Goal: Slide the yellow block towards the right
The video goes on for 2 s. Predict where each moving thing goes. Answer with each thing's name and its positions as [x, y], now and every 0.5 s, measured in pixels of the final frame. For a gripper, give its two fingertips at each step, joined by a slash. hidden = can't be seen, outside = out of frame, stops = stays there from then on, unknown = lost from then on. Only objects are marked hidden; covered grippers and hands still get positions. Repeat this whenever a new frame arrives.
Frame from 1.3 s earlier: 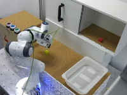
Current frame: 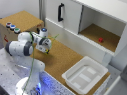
yellow block: [47, 52] [50, 54] [54, 56] [56, 57] [56, 57]
gripper: [44, 48]/[43, 48] [49, 50]/[48, 50] [54, 52]/[54, 52] [56, 52]/[56, 52] [58, 50]/[54, 49]

